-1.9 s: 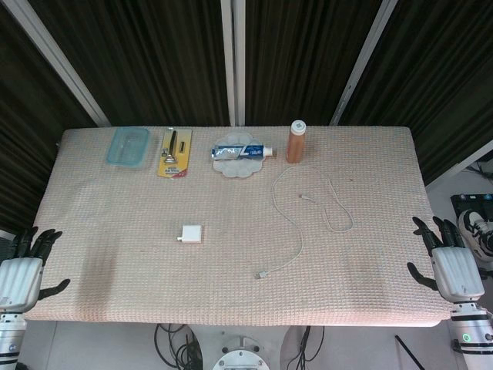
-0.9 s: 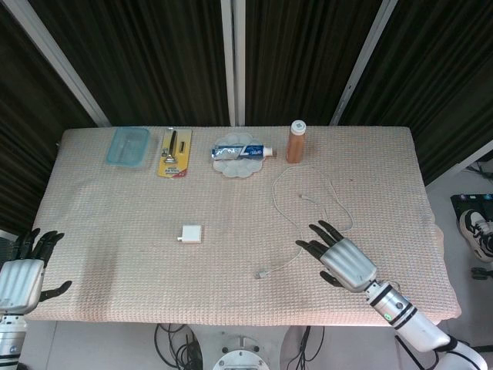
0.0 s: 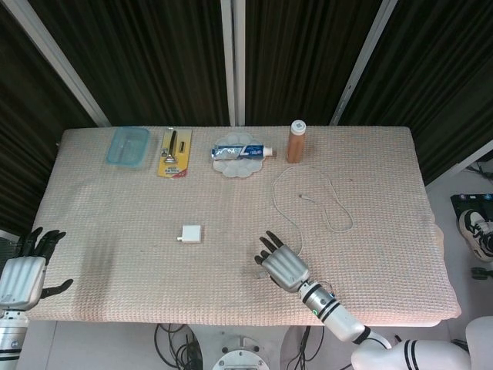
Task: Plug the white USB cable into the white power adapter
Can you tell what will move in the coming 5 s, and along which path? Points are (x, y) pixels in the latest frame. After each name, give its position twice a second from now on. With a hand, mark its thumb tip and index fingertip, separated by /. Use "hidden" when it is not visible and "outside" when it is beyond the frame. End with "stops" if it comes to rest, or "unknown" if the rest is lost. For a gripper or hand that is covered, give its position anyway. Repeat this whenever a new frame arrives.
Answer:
white USB cable: (307, 210) (307, 210) (307, 210) (307, 210) (307, 210) (307, 210) (308, 207) (311, 203) (316, 200) stops
left robot hand: (72, 280)/(65, 233) (73, 281)/(67, 234) (73, 280)/(67, 234) (74, 280)/(68, 234) (73, 281)/(67, 234) (74, 280)/(69, 233) (94, 271)/(98, 225) (145, 257)/(161, 217) (178, 250)/(193, 217) (191, 249)/(197, 221) (193, 247)/(196, 224)
right robot hand: (270, 276)/(257, 261) (266, 279)/(253, 264) (263, 280)/(253, 266) (265, 279)/(257, 268) (264, 279)/(256, 269) (263, 277)/(255, 267) (270, 266)/(263, 257) (288, 246)/(282, 238) (304, 231)/(300, 223) (310, 230)/(305, 223) (312, 232)/(307, 225)

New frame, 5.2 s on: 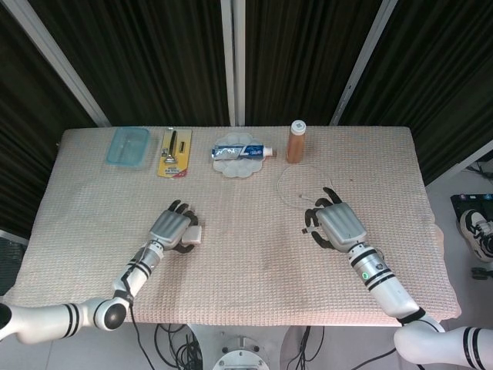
white power adapter: (191, 234) (190, 231) (185, 220) (185, 213) (191, 210) (196, 209) (199, 207) stops
white USB cable: (317, 200) (317, 200) (309, 200) (301, 198) (297, 197) stops
left robot hand: (193, 246)/(196, 224) (193, 241)/(193, 220) (188, 230)/(187, 208) (189, 224)/(186, 200) (195, 220)/(191, 198) (200, 220)/(197, 197) (204, 219)/(201, 197) stops
right robot hand: (313, 233)/(308, 226) (309, 230)/(305, 224) (271, 227)/(267, 220) (241, 217)/(237, 210) (230, 211)/(227, 204) (224, 208)/(221, 201) (219, 208)/(216, 201) (219, 208)/(216, 202) stops

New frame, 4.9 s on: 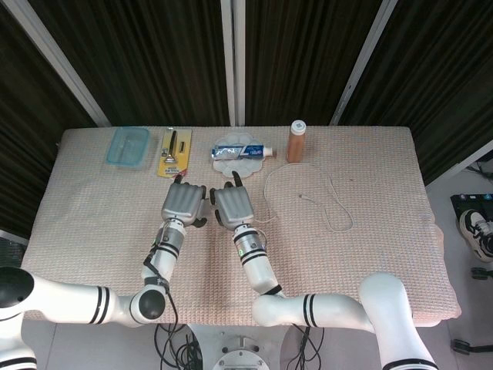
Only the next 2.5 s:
white power adapter: (202, 208) (202, 208) (201, 209) (200, 210) (200, 210) (186, 219)
left robot hand: (206, 219)/(204, 198) (207, 219)/(204, 197) (206, 220)/(204, 198) (205, 220)/(203, 199) (205, 220)/(203, 199) (189, 230)/(189, 208)
right robot hand: (216, 210)/(213, 204) (218, 214)/(215, 204) (221, 211)/(220, 205) (221, 210)/(220, 205) (222, 211)/(221, 206) (259, 218)/(250, 171)

